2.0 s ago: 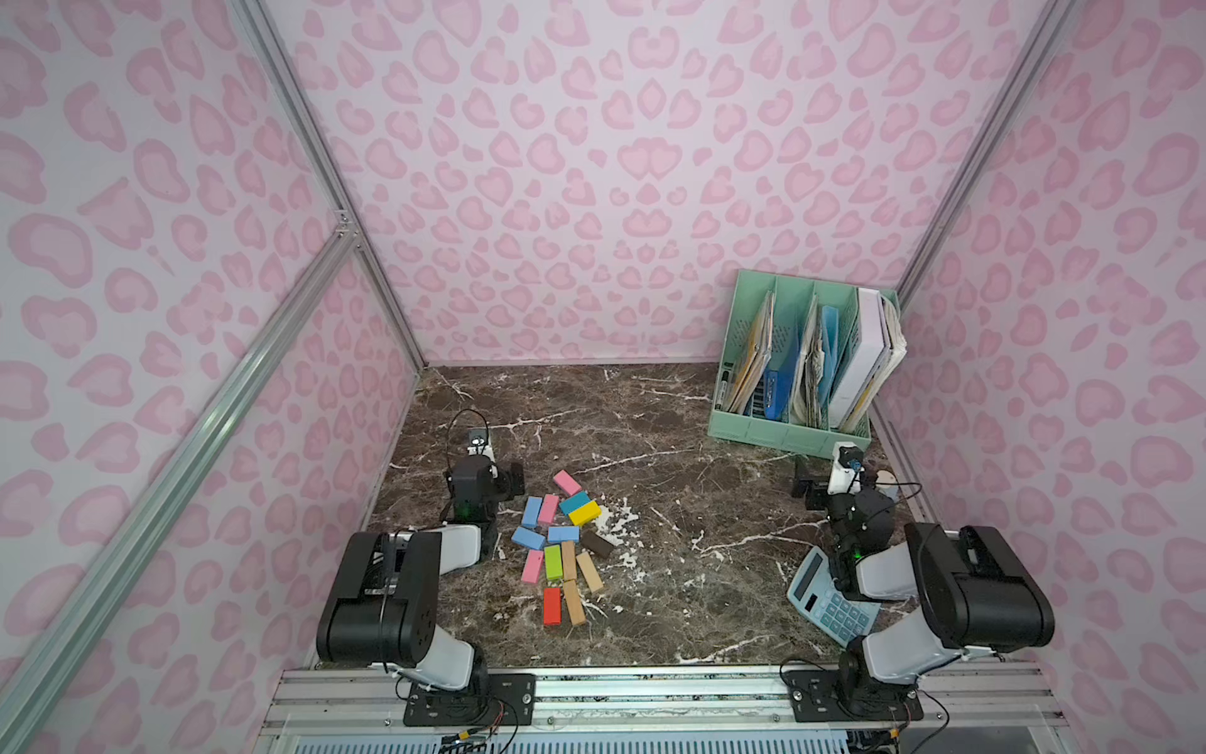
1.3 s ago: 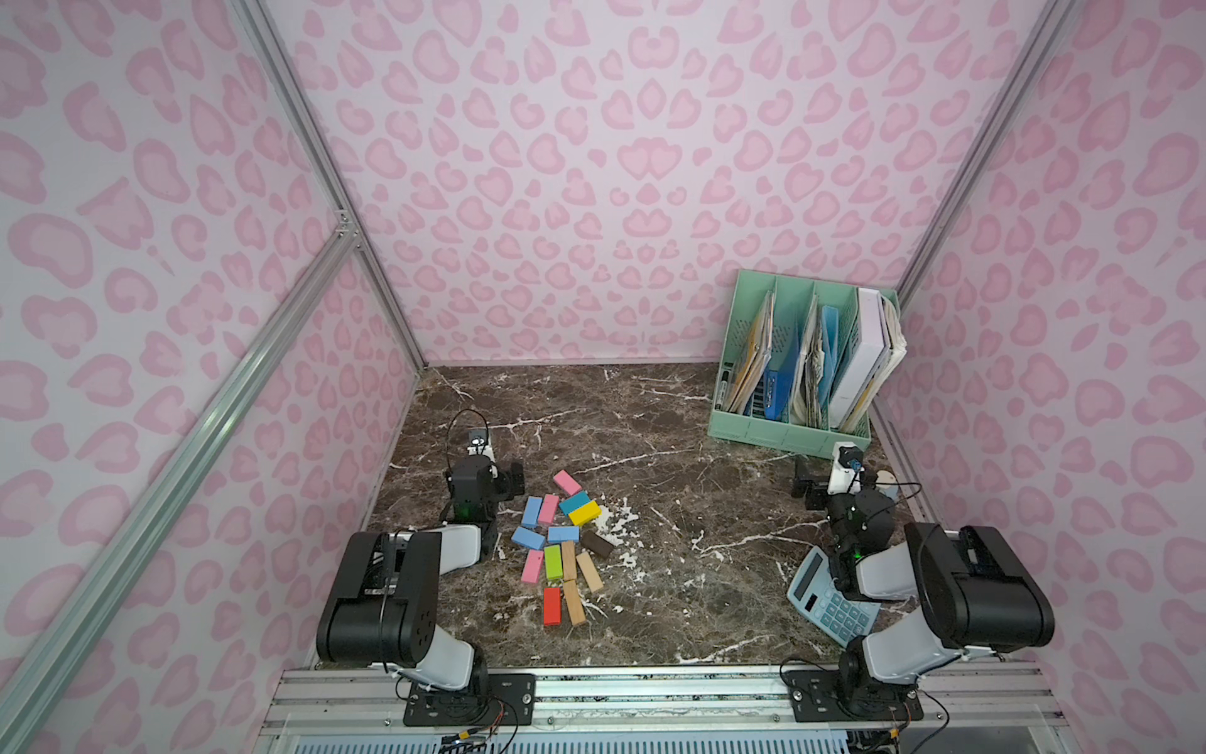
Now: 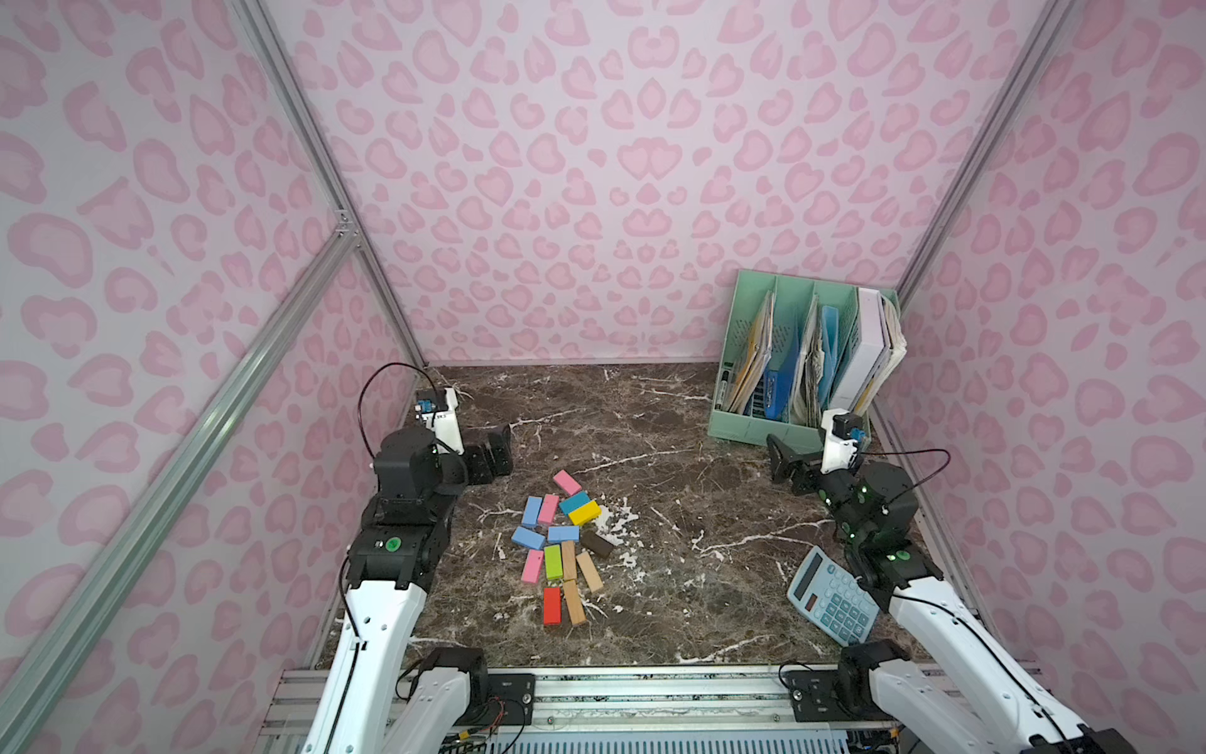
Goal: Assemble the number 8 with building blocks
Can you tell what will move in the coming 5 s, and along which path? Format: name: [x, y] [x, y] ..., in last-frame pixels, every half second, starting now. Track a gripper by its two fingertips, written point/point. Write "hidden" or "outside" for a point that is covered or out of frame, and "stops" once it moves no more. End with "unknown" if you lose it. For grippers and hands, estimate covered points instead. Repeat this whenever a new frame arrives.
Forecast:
robot's left gripper: [456, 432]/[509, 427] [518, 442]/[562, 448] [548, 461]/[583, 479] [552, 467]/[582, 488] [554, 470]/[582, 490] [555, 474]/[579, 489] [556, 477]/[576, 489] [557, 467]/[580, 475] [595, 467]/[620, 469] [657, 486]/[683, 487] [681, 487]/[707, 487]
robot's right gripper: [769, 437]/[818, 428] [712, 478]/[752, 457] [703, 498]/[741, 474] [705, 508]/[742, 483] [705, 511]/[742, 486] [706, 512]/[743, 487] [706, 513]/[743, 488] [706, 513]/[743, 488] [725, 496]/[768, 478] [761, 483]/[806, 479] [760, 489]/[805, 485]

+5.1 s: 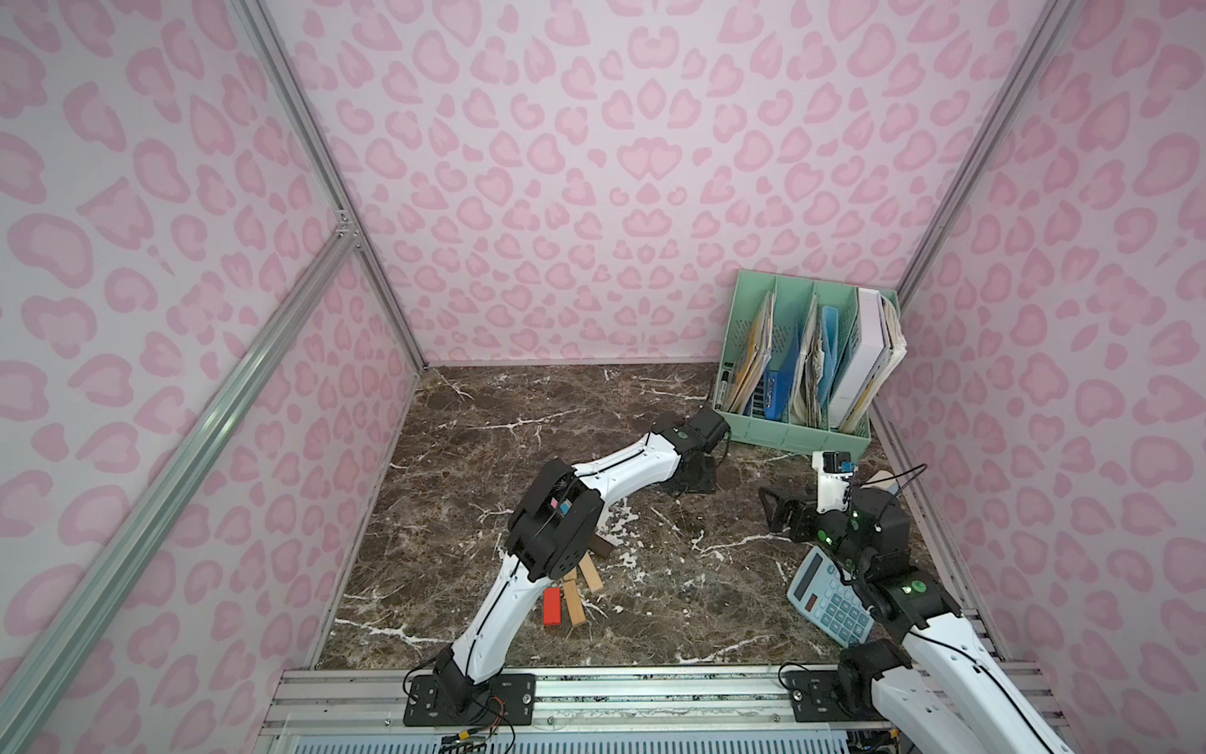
robot's left gripper: [683, 486]/[709, 486] [685, 484]/[718, 482] [661, 455]/[706, 449] [554, 439]/[606, 441] [512, 461]/[567, 473] [496, 477]/[551, 489] [486, 488]/[542, 495] stops
robot's right gripper: [761, 490]/[805, 486] [762, 491]/[806, 489] [757, 494]/[800, 493] [752, 485]/[791, 491] [700, 478]/[742, 485] [679, 480]/[721, 484] [682, 484]/[719, 493] [678, 481]/[709, 491] [681, 481]/[710, 487] [689, 482]/[718, 484] [688, 484]/[724, 485]

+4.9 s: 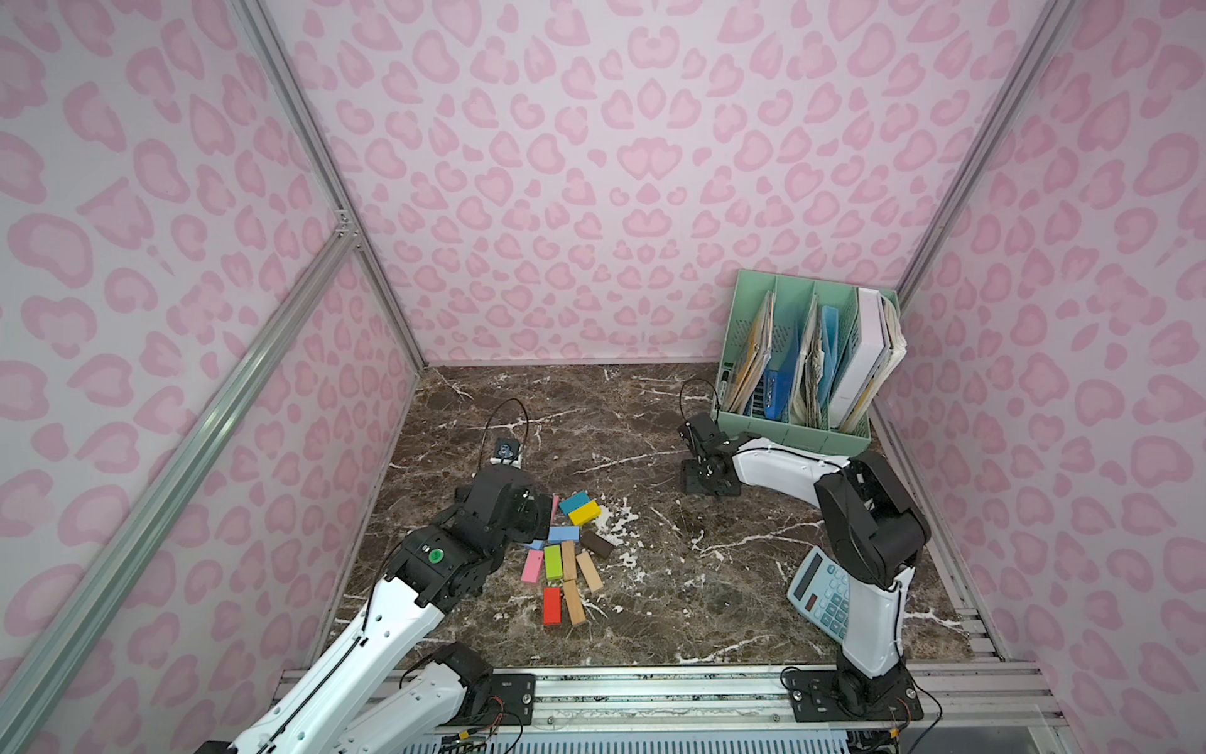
robot's left gripper: [487, 491]/[543, 498] [487, 492]/[542, 498] [487, 492]/[542, 499] [486, 492]/[541, 498] [508, 493]/[555, 502] [520, 501]/[550, 503] [518, 507]/[542, 507] stops
robot's right gripper: [688, 484]/[722, 485] [690, 485]/[721, 485] [688, 487]/[718, 485] [677, 478]/[719, 473] [677, 466]/[722, 456] [685, 475]/[727, 460] [692, 481]/[731, 465] stops

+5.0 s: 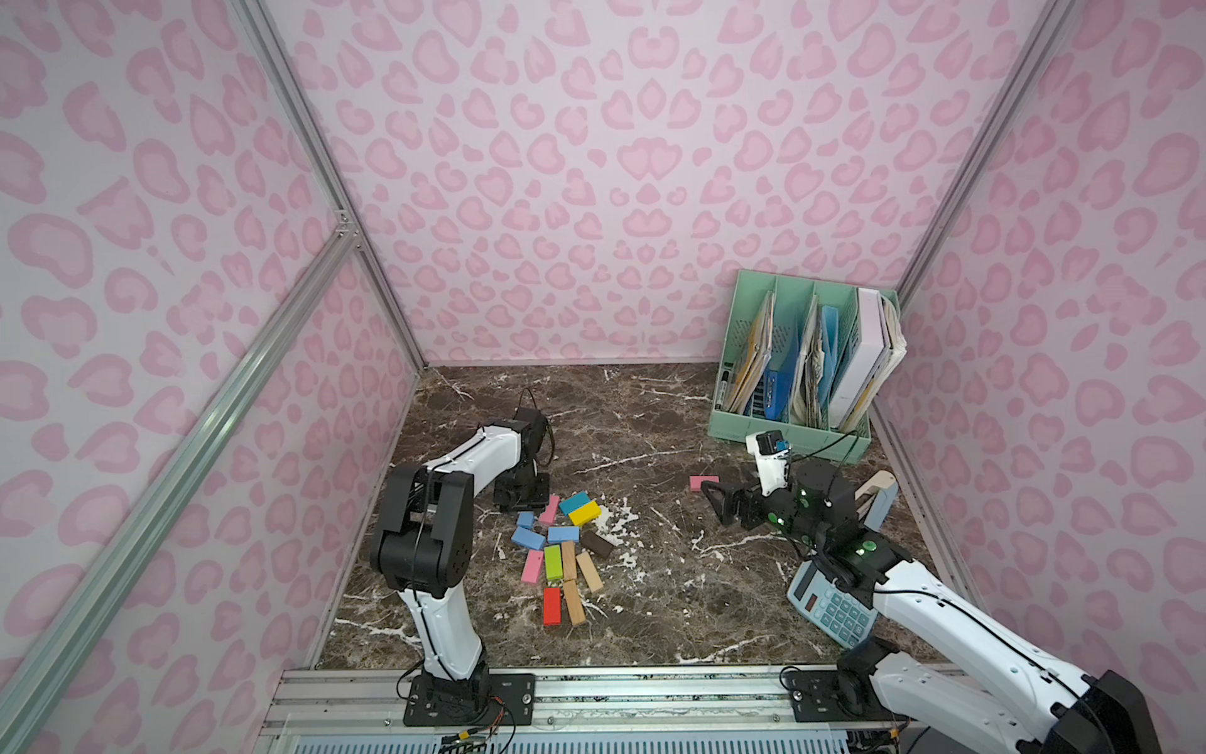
light blue block: [526, 513] [526, 513] [530, 494] hidden [673, 516] hidden [686, 507] [686, 507] hidden hidden hidden
robot's left gripper: [517, 514]/[538, 513] [522, 518]/[537, 517] [525, 492]/[538, 490] [603, 503]/[616, 503] [665, 513]/[678, 513] [678, 513]/[690, 513] [675, 508]/[703, 507] [599, 460]/[649, 459] [523, 467]/[577, 473] [500, 490]/[554, 500] [495, 490]/[549, 499]
robot's right gripper: [702, 485]/[740, 469] [704, 486]/[742, 470] [710, 483]/[749, 468] [732, 469]/[776, 460] [752, 467]/[798, 465] [756, 472]/[802, 471] [756, 474]/[802, 473] [741, 485]/[782, 489] [694, 490]/[728, 492] [674, 505]/[703, 506] [671, 508]/[694, 509]

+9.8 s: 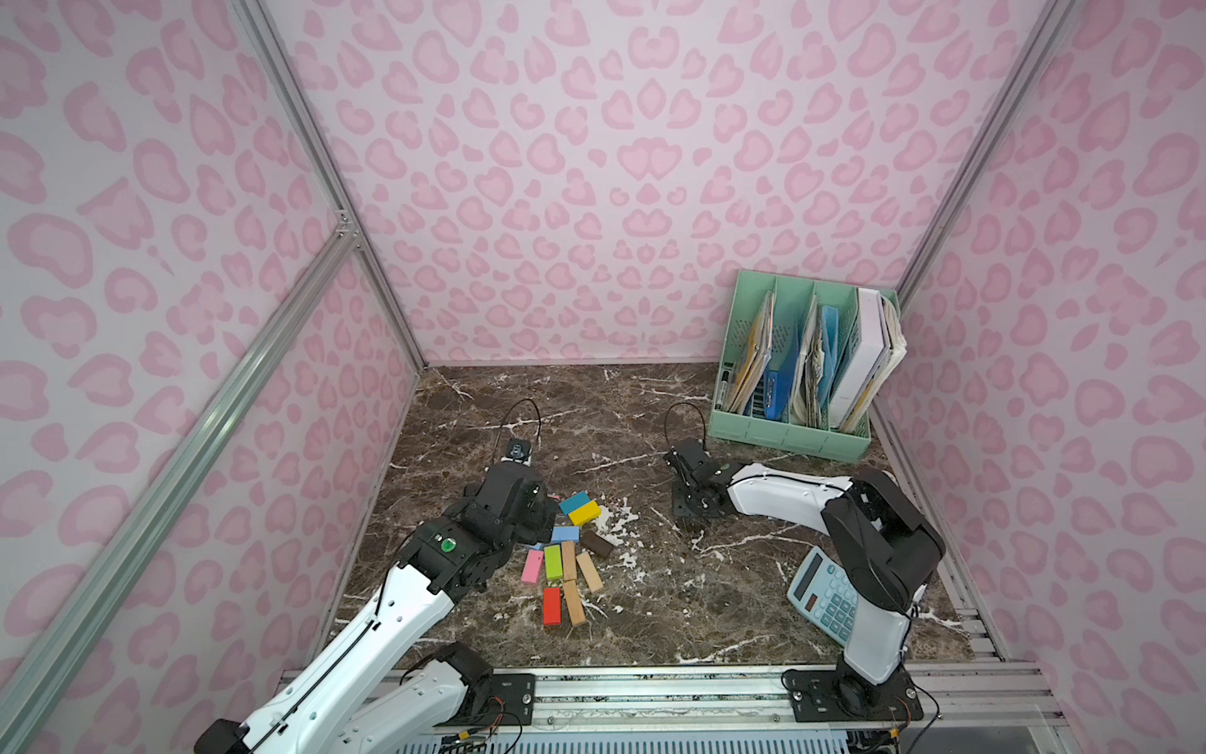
pink block: hidden hidden hidden [548, 509] [545, 510] [545, 511] hidden hidden hidden hidden [682, 569]
robot's left gripper: [492, 493]/[546, 503] [493, 494]/[547, 504] [507, 507]/[554, 512] [527, 514]/[561, 516] [531, 520]/[558, 522] [537, 523]/[554, 524] [538, 516]/[552, 517] [579, 526]/[594, 527] [650, 561]/[665, 562] [672, 576]/[690, 577] [662, 556]/[699, 559]
robot's right gripper: [680, 502]/[700, 503] [671, 476]/[704, 478] [692, 472]/[732, 468] [705, 473]/[744, 468] [712, 476]/[750, 471] [715, 479]/[752, 475] [716, 480]/[753, 476] [730, 472]/[770, 470] [739, 473]/[781, 473] [742, 479]/[784, 480] [740, 485]/[781, 488]

